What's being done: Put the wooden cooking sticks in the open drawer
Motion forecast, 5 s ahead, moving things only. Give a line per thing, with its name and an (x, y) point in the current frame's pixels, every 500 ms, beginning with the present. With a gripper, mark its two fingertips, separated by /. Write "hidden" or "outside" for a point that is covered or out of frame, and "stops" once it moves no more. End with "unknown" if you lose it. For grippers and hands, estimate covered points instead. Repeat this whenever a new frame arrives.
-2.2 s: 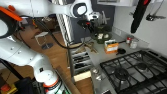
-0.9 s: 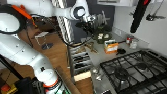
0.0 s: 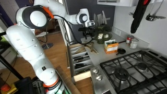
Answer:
wooden spoon: (92, 47) (92, 47) (92, 47) (92, 47) (92, 47) (92, 47) (92, 47) (92, 48) (88, 50) (84, 51) (80, 53)
wooden cooking stick: (92, 48) (92, 48) (92, 48) (92, 48) (92, 48) (92, 48) (93, 48) (92, 49) (89, 50) (85, 52) (80, 53)
wooden spatula: (90, 48) (90, 48) (90, 48) (90, 48) (90, 48) (90, 48) (92, 48) (91, 49) (88, 50) (84, 51) (79, 53)
gripper: (93, 40)/(87, 40) (94, 43)/(87, 43) (94, 45)/(88, 47) (95, 46)/(89, 48) (96, 47)/(90, 49) (96, 48)/(91, 50) (94, 49)/(92, 49) (93, 50)/(92, 50) (91, 51)/(89, 52) (85, 52)/(83, 53) (80, 53)/(79, 53)

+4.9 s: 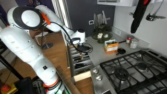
wooden spoon: (81, 52) (78, 55) (77, 54) (78, 52) (78, 52) (78, 53) stops
wooden cooking stick: (81, 53) (78, 55) (78, 55) (78, 53) stops
wooden spatula: (80, 52) (77, 55) (77, 54) (78, 52) stops
gripper: (81, 53)/(80, 53) (78, 56)/(77, 56) (76, 58)/(75, 57) (77, 56)/(75, 55) (77, 56)/(75, 56) (77, 57)/(76, 56) (79, 56)/(78, 55) (80, 55)/(79, 54) (80, 54)/(79, 52) (83, 54)/(81, 50) (80, 57)/(77, 53)

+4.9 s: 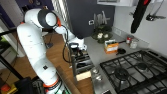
gripper: (81, 56)/(78, 52) (78, 57)/(75, 53) (75, 57)/(73, 55) (74, 56)/(74, 56) (74, 54)/(74, 54) (74, 52)/(74, 52) (74, 51)/(74, 51) (74, 50)/(74, 50) (75, 50)/(75, 50) (78, 49)/(76, 47) (80, 49)/(75, 46)

